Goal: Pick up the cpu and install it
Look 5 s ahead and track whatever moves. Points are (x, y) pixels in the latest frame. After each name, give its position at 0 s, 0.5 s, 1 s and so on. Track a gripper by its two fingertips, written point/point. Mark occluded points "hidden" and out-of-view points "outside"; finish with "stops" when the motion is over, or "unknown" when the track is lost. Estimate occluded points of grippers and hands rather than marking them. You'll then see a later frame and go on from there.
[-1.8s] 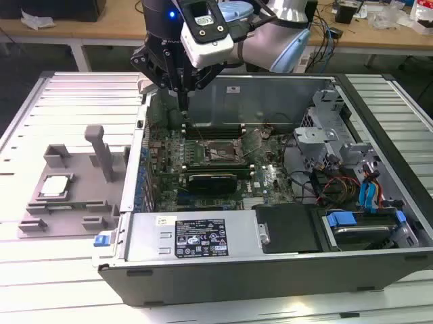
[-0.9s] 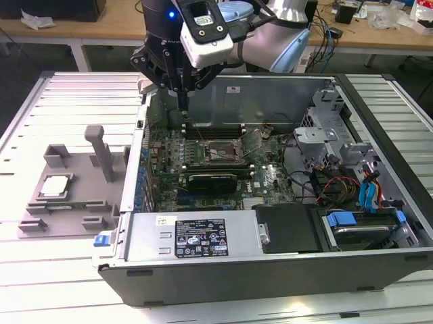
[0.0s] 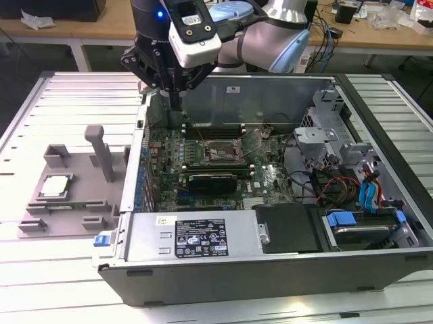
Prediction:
gripper: (179, 111)/(178, 111) (175, 111)/(174, 111) (171, 111)/(170, 111) (167, 112)/(167, 112) (164, 112)/(164, 112) (161, 112)/(160, 112) (157, 112)/(156, 112) (152, 112)/(151, 112) (148, 112)/(148, 112) (145, 112)/(144, 112) (139, 112)/(138, 112)

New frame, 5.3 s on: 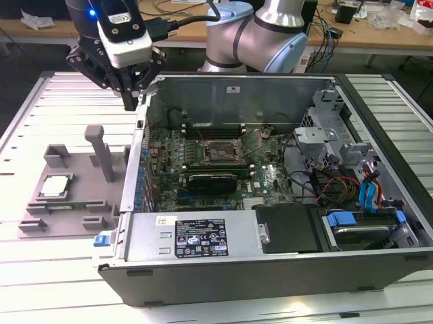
gripper: (137, 112)/(136, 112) (133, 112)/(133, 112) (129, 112)/(129, 112) (119, 112)/(119, 112) (114, 112)/(113, 112) (106, 112)/(106, 112) (99, 113)/(98, 113) (90, 113)/(90, 113) (78, 114)/(78, 114) (72, 117)/(71, 117) (67, 119)/(67, 119)

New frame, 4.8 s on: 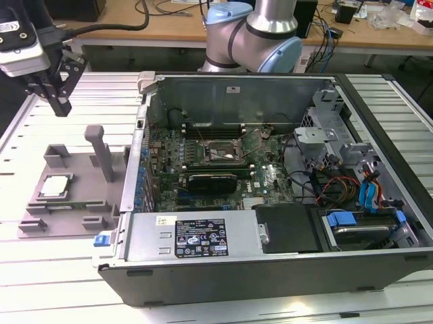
gripper: (69, 118)/(69, 118) (63, 123)/(62, 123) (59, 128)/(59, 128) (54, 135)/(53, 135) (54, 137)/(53, 137) (54, 137)/(53, 137) (54, 137)/(53, 137) (51, 138)/(51, 138) (50, 139)/(49, 139) (50, 141)/(49, 141) (51, 144)/(50, 144)

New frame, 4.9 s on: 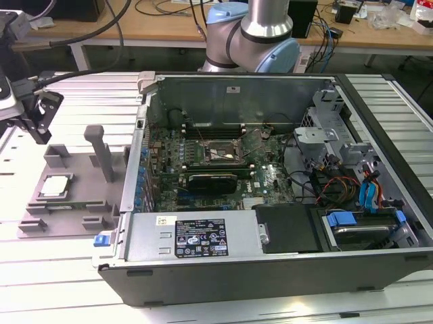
gripper: (50, 144)/(50, 144) (51, 146)/(51, 146) (52, 148)/(51, 148) (51, 149)/(51, 149) (51, 152)/(51, 152) (53, 156)/(53, 156) (54, 158)/(54, 158) (55, 159)/(54, 159) (55, 161)/(55, 161) (56, 163)/(56, 163) (55, 166)/(54, 166)

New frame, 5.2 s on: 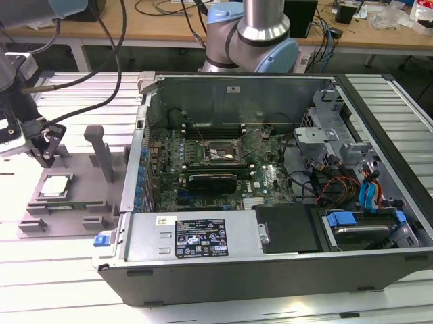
gripper: (54, 166)/(54, 166) (53, 168)/(53, 168) (52, 169)/(52, 169) (52, 171)/(51, 171) (51, 172)/(51, 172) (51, 173)/(51, 173) (51, 174)/(51, 174) (53, 178)/(52, 178) (57, 180)/(57, 180) (57, 182)/(57, 182) (64, 182)/(49, 182)

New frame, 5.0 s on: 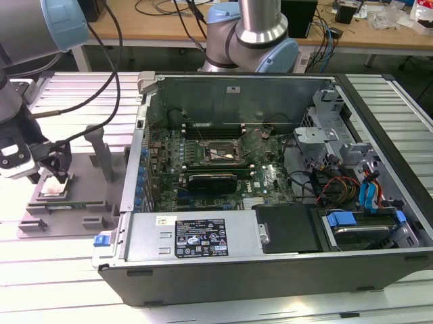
gripper: (64, 182)/(49, 182) (70, 181)/(41, 182) (71, 182)/(43, 184) (73, 184)/(44, 185) (74, 186)/(46, 188) stops

